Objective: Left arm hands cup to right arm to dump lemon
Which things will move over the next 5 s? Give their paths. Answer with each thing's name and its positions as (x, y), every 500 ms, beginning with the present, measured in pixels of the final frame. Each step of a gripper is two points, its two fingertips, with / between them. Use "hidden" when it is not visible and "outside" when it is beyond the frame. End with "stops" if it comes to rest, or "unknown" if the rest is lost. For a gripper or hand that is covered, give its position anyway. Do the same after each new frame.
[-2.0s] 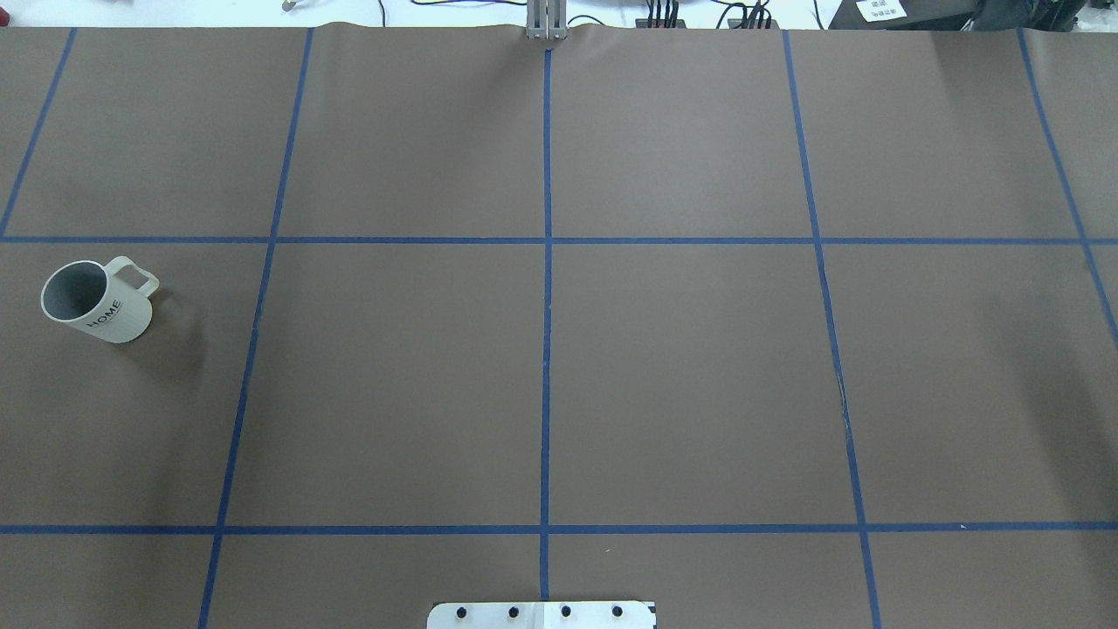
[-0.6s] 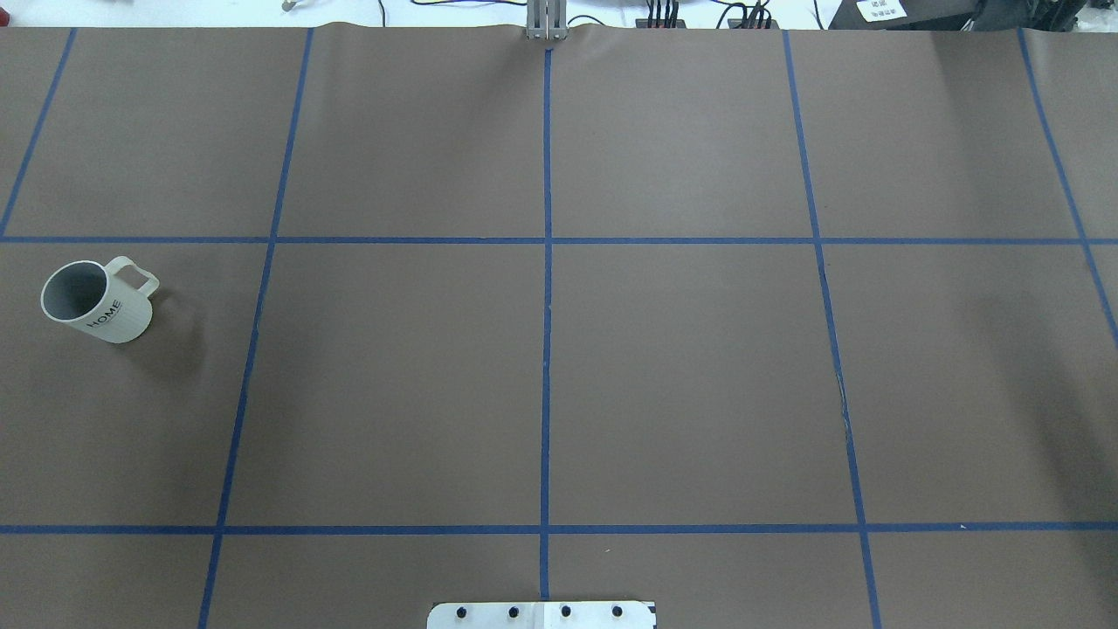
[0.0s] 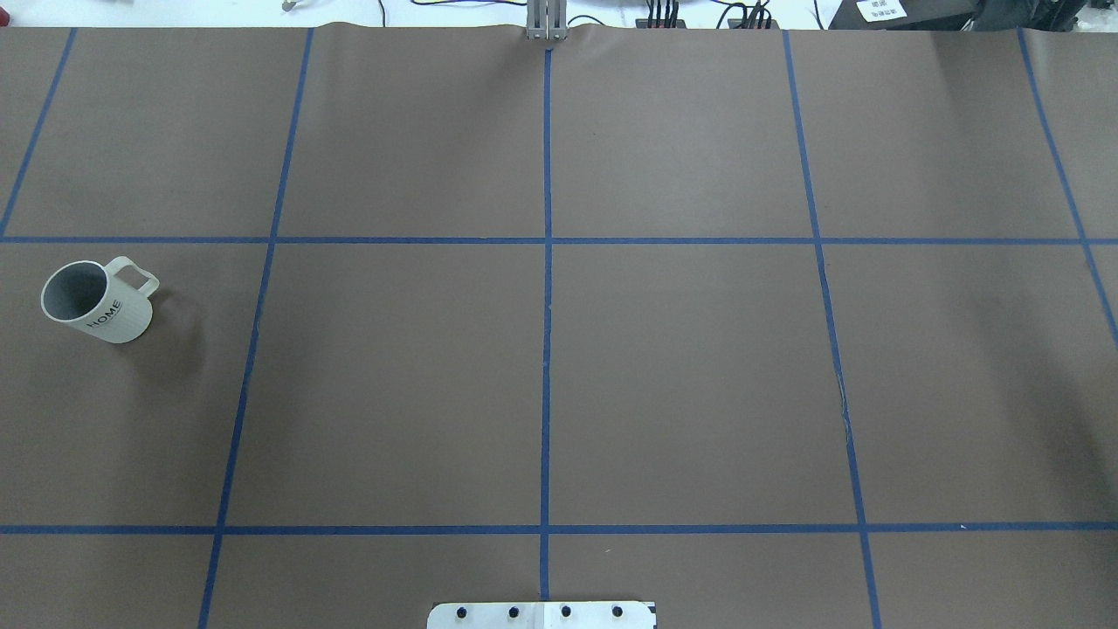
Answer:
white HOME mug: (101, 301) (101, 301) (101, 301) (101, 301) (112, 302) (110, 287) (124, 214) (168, 126) (251, 42) (361, 60) (441, 80)
robot's left gripper: outside outside outside/(66, 251) (24, 271)/(85, 275) (69, 289)/(87, 291) (77, 286)/(80, 287) (72, 213)/(75, 213) (134, 123)/(136, 122) (207, 61)/(209, 59) (322, 78)/(324, 75) (408, 104)/(410, 102)
robot's right gripper: outside (1082, 192)/outside (1038, 186)/(1102, 162) (1033, 186)/(1097, 162) (1031, 188)/(1095, 163) (1019, 171)/(1081, 143) (954, 116)/(1011, 78) (837, 103)/(895, 53) (660, 121)/(723, 65) (562, 152)/(629, 99) (508, 163)/(568, 106)

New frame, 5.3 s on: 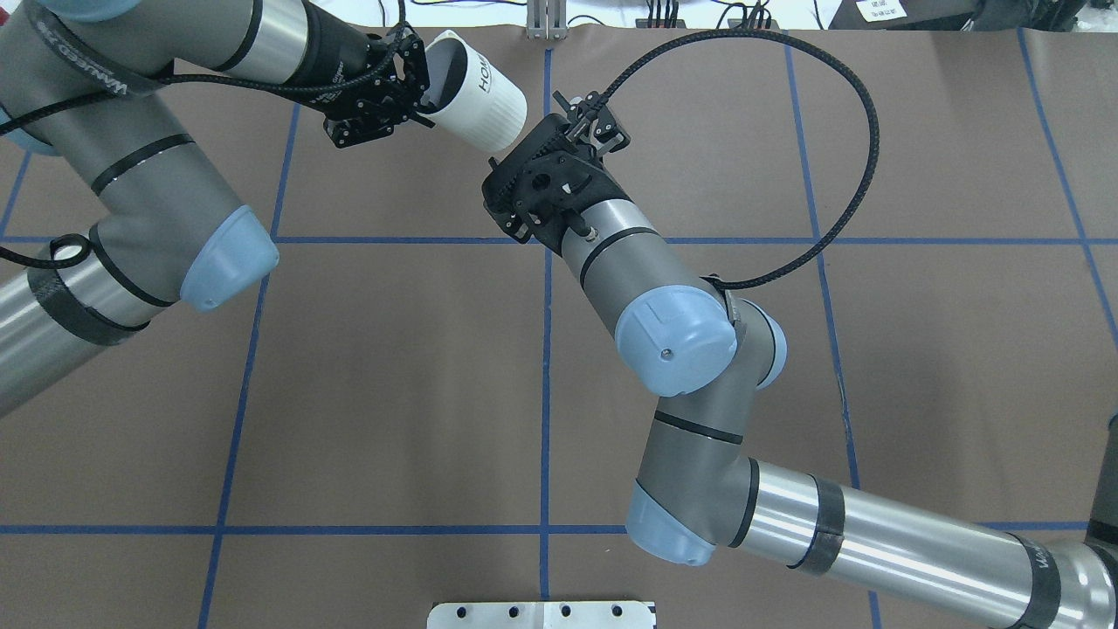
white HOME mug: (473, 93) (492, 108) (504, 114) (512, 120) (521, 126) (519, 135) (518, 144) (539, 134) (586, 103) (645, 71) (772, 54)
lemon: hidden hidden (503, 129) (510, 134) (519, 140) (522, 149) (524, 159) (526, 164) hidden hidden hidden
robot's left gripper: (429, 116)/(432, 114) (449, 136)/(451, 134) (467, 151)/(469, 149) (472, 155)/(474, 153) (481, 165)/(483, 163) (488, 168)/(491, 165) (489, 173)/(492, 170) (439, 179)/(492, 130) (298, 119)/(361, 69) (136, 103)/(201, 80) outside/(37, 126)
robot's right gripper: (498, 163)/(555, 104) (499, 162)/(556, 104) (501, 165)/(558, 107) (500, 169)/(558, 111) (500, 172)/(559, 114) (500, 171)/(559, 113) (504, 176)/(559, 122) (510, 190)/(564, 143) (541, 174)/(600, 133) (617, 121)/(676, 87) (734, 95)/(795, 72)

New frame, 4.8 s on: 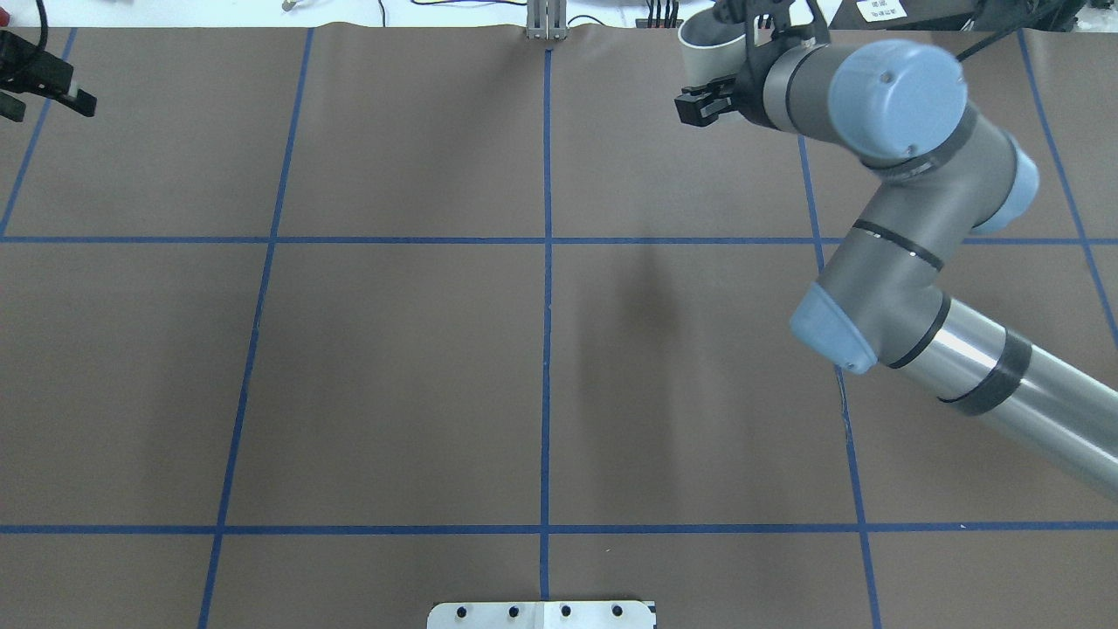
white HOME mug: (720, 49) (880, 69) (1017, 130) (1101, 194) hidden hidden hidden hidden hidden hidden hidden
robot's left gripper: (24, 114)/(88, 110) outside outside outside outside outside outside outside outside outside outside
robot's right gripper: (691, 98)/(751, 71) (836, 105)/(900, 88) (963, 165)/(1030, 151) (1072, 229)/outside outside outside outside outside outside outside outside

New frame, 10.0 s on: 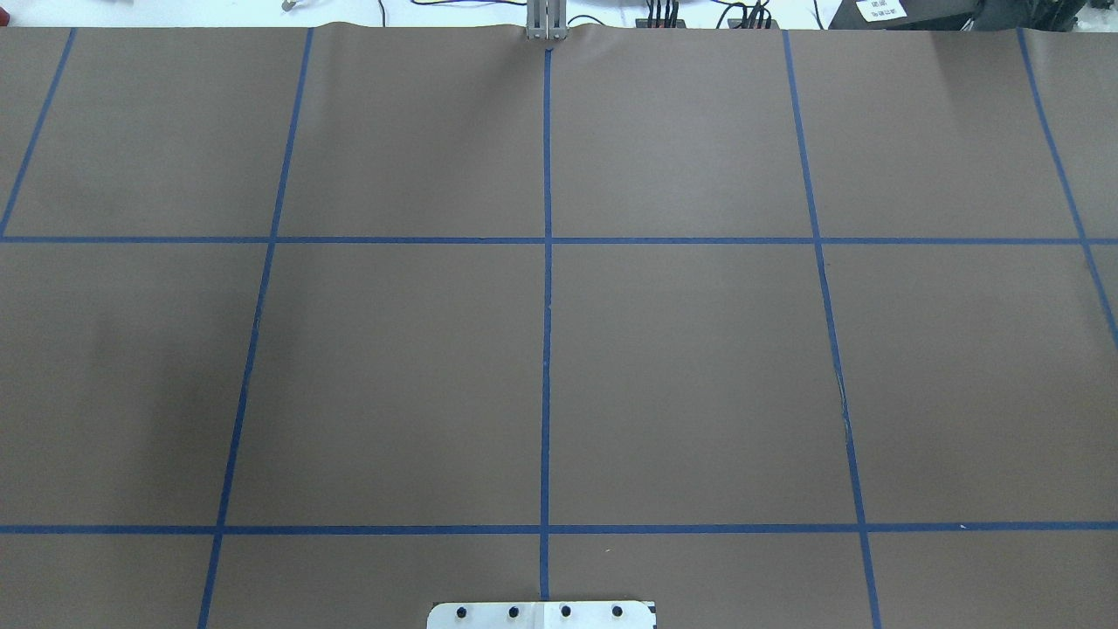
white HOME mug: hidden hidden hidden (1115, 70) (979, 54) (821, 59) (666, 74) (590, 86) (546, 109) (530, 118) (528, 119)
robot's left gripper: outside outside outside outside outside/(4, 19) (80, 51)/(142, 28) (209, 65)/(270, 28) (337, 94)/(399, 50) (416, 114)/(475, 73) (451, 117)/(484, 95) (469, 134)/(497, 116)
robot's right gripper: outside outside outside (1115, 73)/outside (940, 76)/(987, 39) (760, 105)/(812, 70) (635, 113)/(691, 82) (575, 125)/(630, 93) (532, 152)/(587, 120) (520, 158)/(575, 126) (518, 158)/(573, 125)

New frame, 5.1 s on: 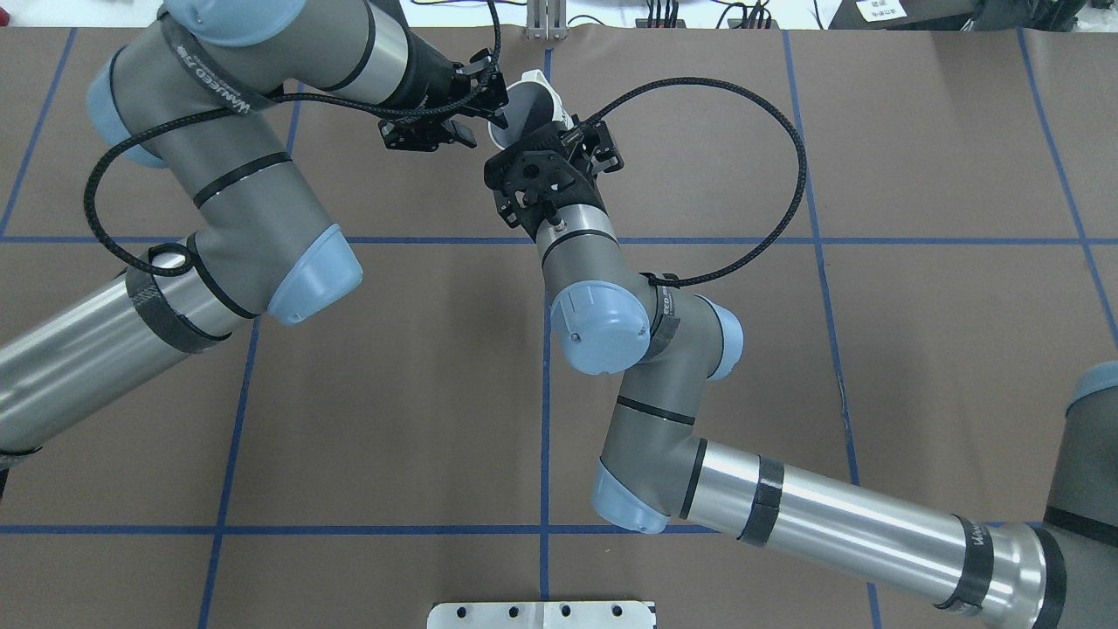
white HOME mug: (528, 119) (528, 119) (531, 119) (537, 120) (540, 120) (536, 120) (530, 119) (497, 109) (413, 141) (316, 183) (192, 250)
robot's left gripper: (472, 138)/(500, 121) (482, 148)/(507, 133) (491, 148)/(504, 140) (497, 148)/(501, 146) (498, 147)/(501, 146) (498, 147)/(501, 145) (483, 130)/(486, 129) (445, 117)/(448, 116) (384, 130)/(387, 128) (275, 178)/(279, 178) (142, 238)/(145, 239)
robot's right gripper: (517, 157)/(573, 125) (517, 156)/(572, 124) (517, 158)/(572, 126) (516, 159)/(578, 124) (520, 167)/(583, 132) (518, 202)/(581, 167) (532, 219)/(602, 181) (575, 153)/(645, 115) (671, 84)/(743, 58) (817, 40)/(893, 31) (1012, 16)/outside

